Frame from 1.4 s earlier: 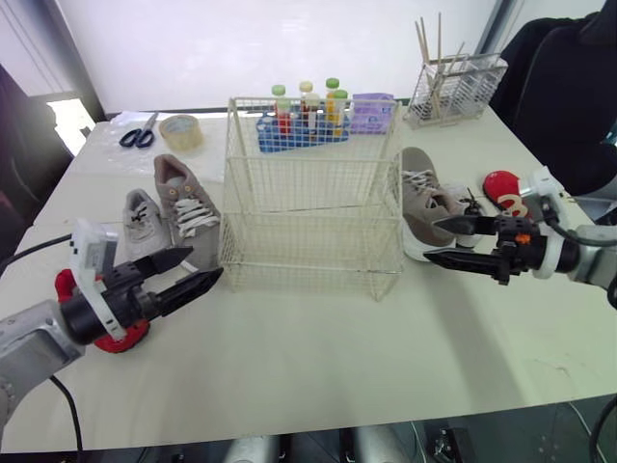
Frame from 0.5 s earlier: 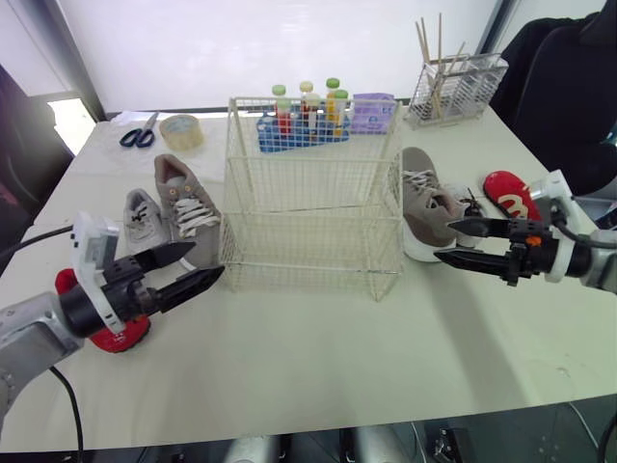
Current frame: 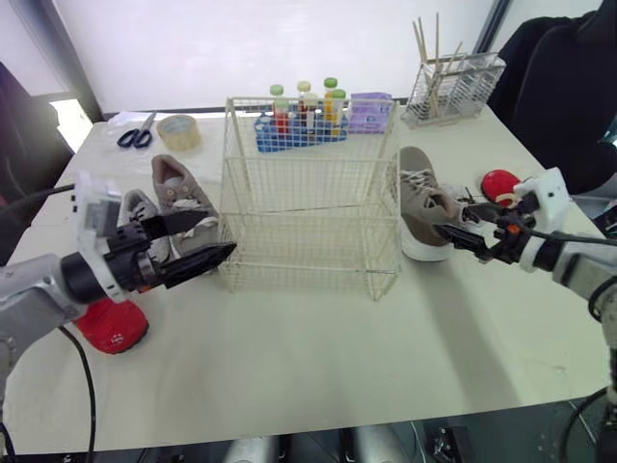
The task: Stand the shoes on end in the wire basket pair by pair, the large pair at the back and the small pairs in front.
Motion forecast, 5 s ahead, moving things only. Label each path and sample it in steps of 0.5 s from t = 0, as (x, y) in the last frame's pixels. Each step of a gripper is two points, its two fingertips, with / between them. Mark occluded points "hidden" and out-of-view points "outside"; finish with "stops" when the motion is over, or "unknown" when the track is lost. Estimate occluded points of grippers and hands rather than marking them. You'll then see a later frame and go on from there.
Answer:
white wire basket: (311, 198) (311, 198) (311, 198) (311, 198) (311, 198) (304, 193) (302, 190) (304, 192) (305, 193) (305, 193) (297, 194)
large grey sneaker: (426, 204) (425, 204) (424, 204) (423, 204) (423, 204) (421, 204) (420, 204) (420, 204) (420, 204) (420, 204) (411, 202)
left gripper: (209, 213)/(237, 244) (216, 211)/(243, 242) (224, 208)/(248, 241) (228, 205)/(253, 236) (222, 205)/(249, 236) (219, 202)/(247, 233) (218, 200)/(247, 231) (218, 199)/(247, 230) (219, 198)/(248, 228) stops
right gripper: (464, 207)/(433, 227) (437, 212)/(417, 247) (410, 216)/(401, 267) (359, 245)/(360, 297) (360, 259)/(358, 281) (360, 259)/(358, 268) (362, 254)/(361, 263) (357, 222)/(357, 258) (385, 200)/(376, 240) (439, 199)/(414, 216) (423, 196)/(403, 223)

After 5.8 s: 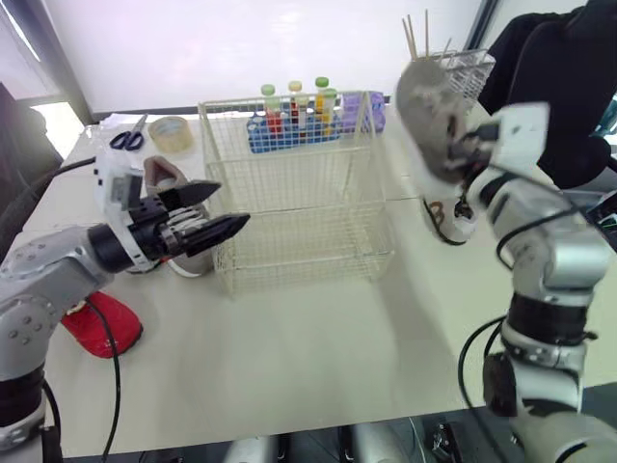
large grey sneaker: (435, 125) (333, 41) (298, 90) (274, 128) (265, 115) (265, 77) (276, 76) (286, 74) (295, 67) (304, 66) (311, 73)
left gripper: (222, 184)/(251, 216) (198, 132)/(223, 152) (186, 128)/(205, 149) (186, 134)/(200, 153) (196, 135)/(207, 147) (201, 120)/(211, 127) (218, 125)/(229, 129) (230, 135)/(242, 137) (220, 165)/(238, 171) (214, 183)/(236, 191) (212, 181)/(236, 191)
right gripper: (453, 143)/(444, 162) (417, 37)/(411, 65) (385, 81)/(389, 106) (360, 113)/(370, 135) (397, 88)/(396, 115) (445, 41)/(428, 69) (392, 46)/(378, 55) (350, 45)/(339, 39) (352, 20)/(345, 14) (352, 12)/(348, 12) (349, 30)/(347, 44)

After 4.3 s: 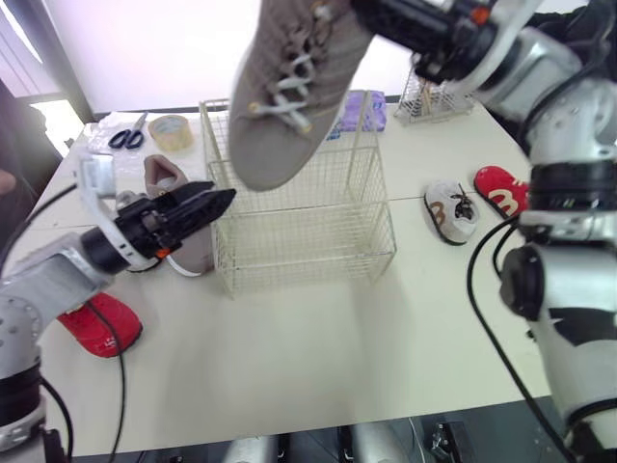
large grey sneaker: (301, 63) (308, 70) (316, 77) (323, 85) (327, 99) (331, 114) (334, 123) (336, 123) (336, 123) (339, 120) (342, 118)
large grey sneaker: (180, 217) (180, 217) (180, 217) (180, 217) (179, 217) (177, 218) (177, 218) (179, 217) (179, 217) (165, 174) (181, 128)
left gripper: (215, 183)/(236, 191) (213, 182)/(236, 191) (210, 180)/(236, 192) (208, 178)/(235, 192) (171, 164)/(204, 177) (134, 150)/(172, 163) (121, 149)/(156, 160) (145, 169)/(162, 175) (154, 183)/(163, 182) (138, 135)/(149, 132) (150, 81)/(164, 80)
right gripper: (353, 5)/(348, 0) (350, 23)/(347, 31) (347, 41)/(347, 62) (344, 59)/(346, 94) (375, 36)/(367, 79) (406, 14)/(388, 64) (400, 19)/(383, 81) (340, 68)/(339, 146) (317, 83)/(321, 169) (319, 79)/(320, 165) (327, 80)/(322, 163)

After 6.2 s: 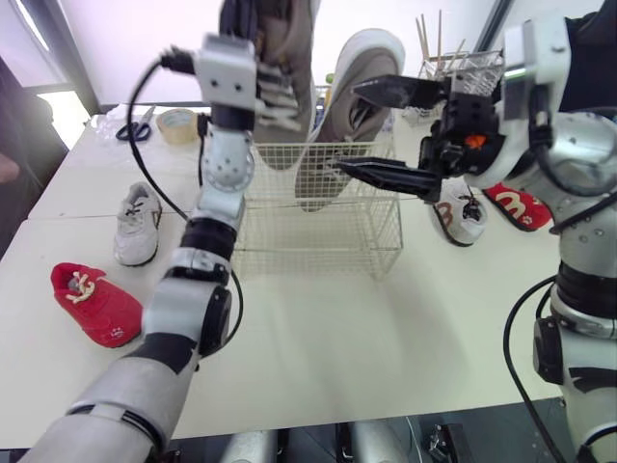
large grey sneaker: (281, 63) (280, 84) (279, 105) (279, 122) (278, 121) (276, 121) (276, 121) (270, 119) (267, 118) stops
small white shoe with dark laces: (459, 213) (458, 215) (458, 216) (457, 217) (457, 217) (457, 217) (455, 217) (484, 109) (403, 112) (291, 149) (280, 177)
left gripper: (243, 5)/(257, 5) (221, 38)/(251, 45) (200, 70)/(245, 85) (190, 109)/(241, 133) (222, 165)/(249, 202) (234, 180)/(259, 219) (235, 178)/(263, 217) (229, 155)/(258, 189) (224, 148)/(243, 176) (219, 146)/(226, 169) (235, 169)/(242, 179)
right gripper: (351, 89)/(333, 164) (357, 89)/(338, 160) (364, 89)/(344, 156) (392, 95)/(367, 151) (484, 134)/(442, 155) (478, 201)/(452, 208) (464, 205)/(445, 229) (494, 121)/(478, 135) (430, 110)/(425, 131) (341, 124)/(350, 155) (322, 150)/(335, 176)

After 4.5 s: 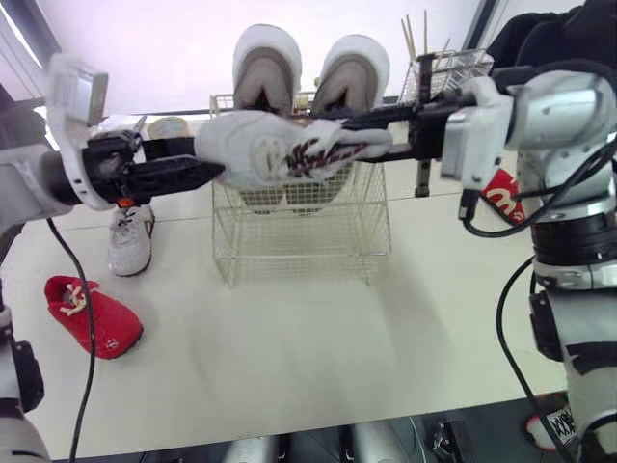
small white shoe with dark laces: (291, 149) (280, 177) (289, 175) (310, 127) (320, 116) (327, 125) (355, 137) (360, 158) (358, 175) (351, 181) (343, 185)
left gripper: (219, 146)/(226, 169) (235, 169)/(242, 179) (248, 178)/(257, 185) (265, 151)/(274, 152) (277, 144)/(286, 143) (268, 163)/(281, 171) (245, 203)/(268, 236) (244, 209)/(261, 259) (243, 199)/(249, 251) (219, 185)/(234, 235) (188, 171)/(219, 218)
right gripper: (341, 124)/(350, 155) (322, 150)/(335, 176) (373, 86)/(385, 161) (377, 132)/(373, 148) (341, 115)/(331, 119) (340, 115)/(332, 121) (351, 134)/(347, 145) (357, 143)/(354, 166) (352, 155)/(347, 193) (367, 130)/(365, 182) (388, 95)/(391, 160)

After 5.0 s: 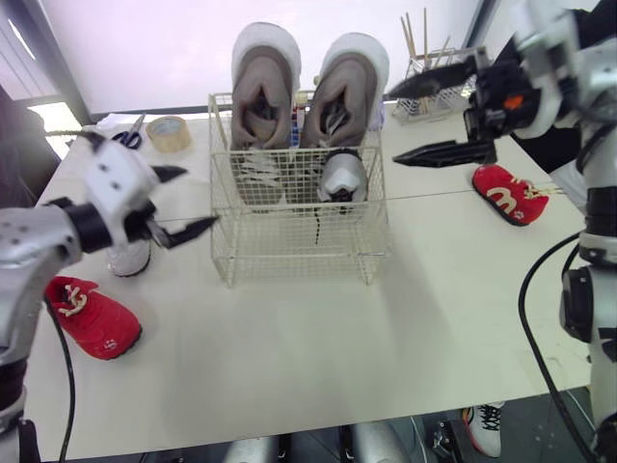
white wire basket: (300, 190) (300, 190) (300, 190) (300, 190) (304, 188) (307, 187) (310, 187) (313, 188) (316, 189) stops
large grey sneaker: (338, 123) (338, 123) (338, 123) (338, 123) (345, 122) (348, 122) (351, 123) (355, 124) (359, 126) (359, 130) (357, 133)
large grey sneaker: (265, 118) (265, 118) (265, 118) (265, 118) (271, 115) (274, 114) (277, 115) (282, 116) (286, 118) (286, 123) (286, 127)
small white shoe with dark laces: (343, 185) (343, 185) (343, 185) (343, 185) (348, 185) (351, 184) (354, 185) (357, 186) stops
small white shoe with white laces: (131, 234) (131, 234) (131, 234) (131, 234) (121, 174) (139, 44) (185, 56) (235, 101) (277, 143) (282, 166) (282, 184)
left gripper: (188, 171)/(219, 218) (103, 184)/(129, 192) (116, 218)/(125, 218) (126, 228)/(133, 234) (115, 164)/(125, 192) (91, 26)/(109, 33) (136, 41)/(154, 42) (198, 92)/(215, 95) (248, 138)/(264, 144) (256, 164)/(269, 174) (248, 159)/(282, 181)
right gripper: (388, 95)/(391, 160) (342, 112)/(365, 195) (340, 124)/(360, 205) (347, 122)/(362, 203) (348, 119)/(360, 197) (360, 115)/(364, 183) (359, 116)/(360, 183) (353, 118)/(353, 188) (349, 119)/(350, 191) (351, 118)/(359, 185) (349, 117)/(355, 183)

